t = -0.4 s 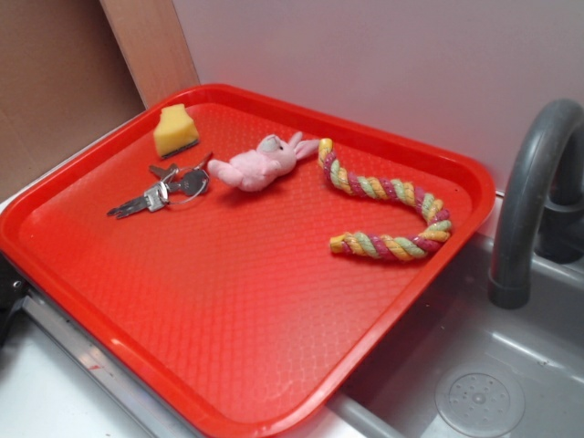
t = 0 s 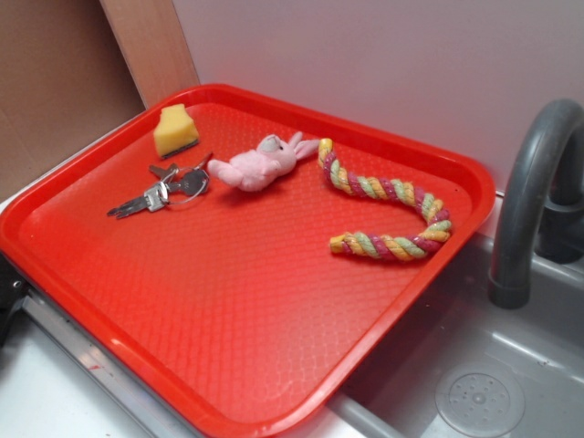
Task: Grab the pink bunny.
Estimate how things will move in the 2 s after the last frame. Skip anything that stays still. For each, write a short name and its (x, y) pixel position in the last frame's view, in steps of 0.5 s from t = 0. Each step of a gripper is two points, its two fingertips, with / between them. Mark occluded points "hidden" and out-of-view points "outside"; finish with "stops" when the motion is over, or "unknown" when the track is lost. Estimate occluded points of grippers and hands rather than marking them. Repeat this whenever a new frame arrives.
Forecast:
robot's right gripper: outside (16, 60)/(55, 72) (165, 86)/(210, 103) (231, 131)/(278, 153) (248, 176)/(287, 197)

